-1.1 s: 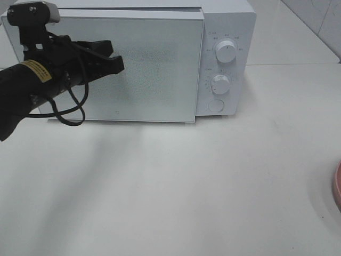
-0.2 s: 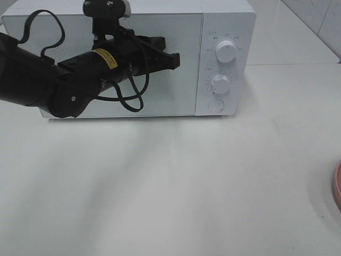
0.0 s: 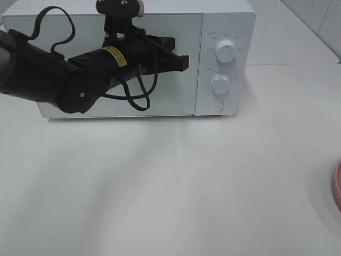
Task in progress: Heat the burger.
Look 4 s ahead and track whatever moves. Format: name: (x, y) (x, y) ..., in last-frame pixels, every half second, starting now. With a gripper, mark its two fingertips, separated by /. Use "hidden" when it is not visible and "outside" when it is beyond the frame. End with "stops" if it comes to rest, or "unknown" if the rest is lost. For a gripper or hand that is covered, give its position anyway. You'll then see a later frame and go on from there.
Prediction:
black gripper: (187, 62)/(173, 44) (190, 84)/(175, 69) (157, 150)/(160, 140) (92, 151)/(97, 140) outside outside outside outside outside

